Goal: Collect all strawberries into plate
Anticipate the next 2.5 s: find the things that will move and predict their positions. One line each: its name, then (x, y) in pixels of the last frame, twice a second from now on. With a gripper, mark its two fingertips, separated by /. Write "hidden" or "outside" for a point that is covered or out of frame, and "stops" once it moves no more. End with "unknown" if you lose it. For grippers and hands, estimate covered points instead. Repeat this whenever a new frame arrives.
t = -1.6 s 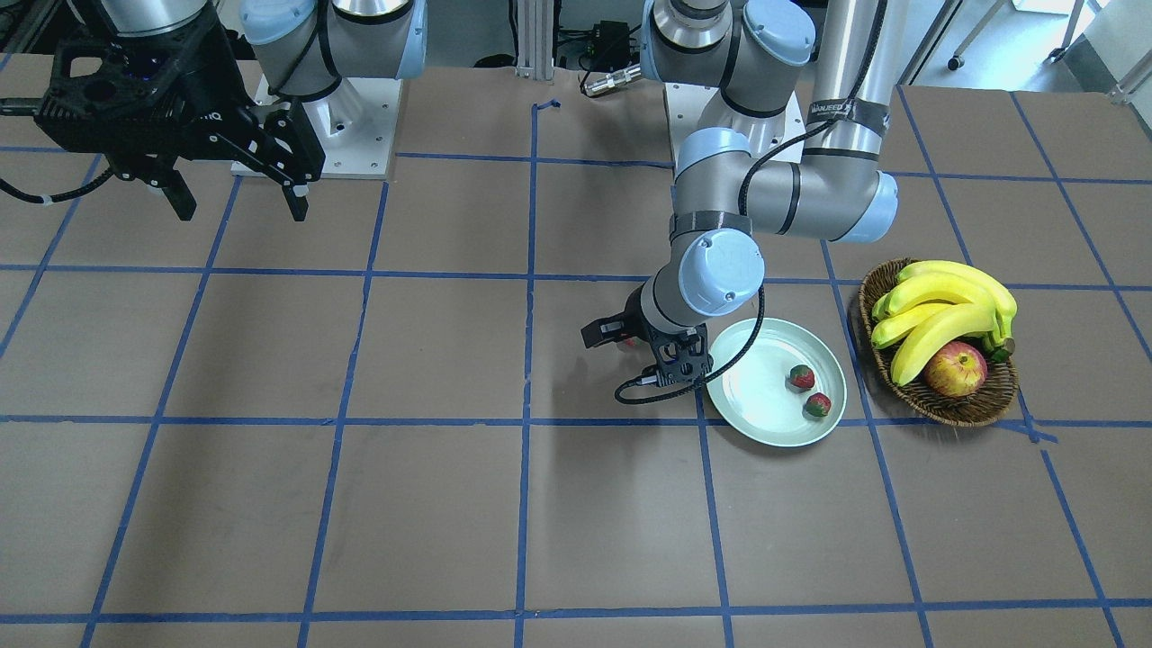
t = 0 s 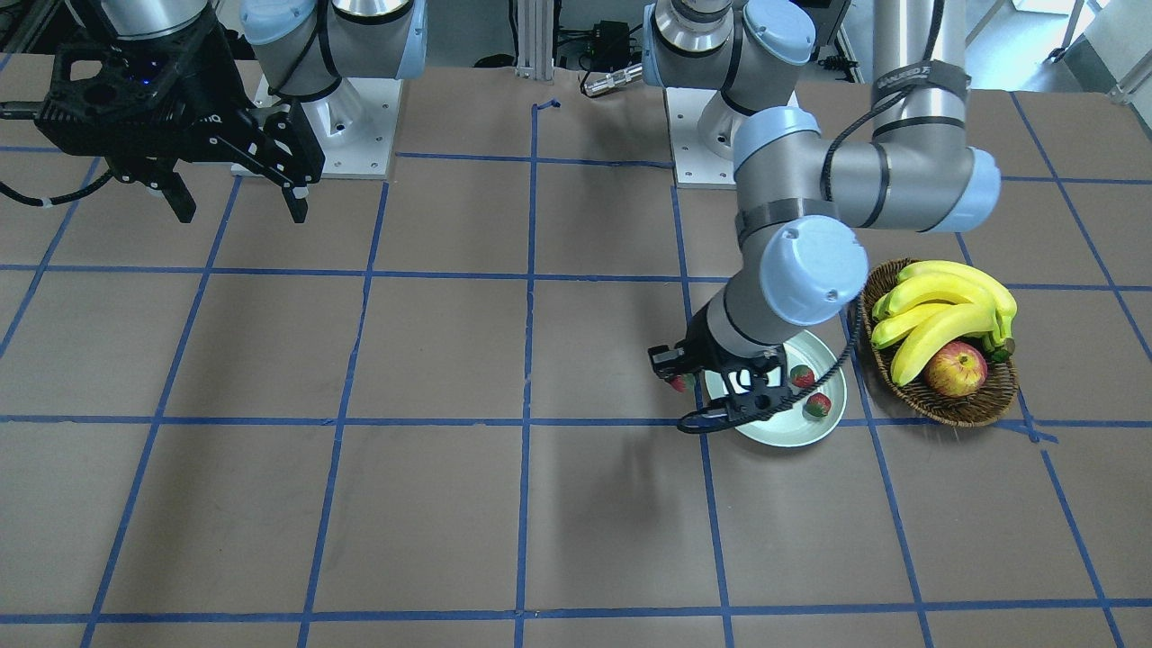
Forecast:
red strawberry: (679, 380) (730, 394) (764, 405) (760, 412) (756, 418) (754, 421)
robot's left gripper: (686, 368)/(665, 373) (787, 371)/(766, 373) (828, 367)/(770, 373) (887, 360)/(813, 371) (913, 285)/(828, 295) (868, 243)/(777, 245)

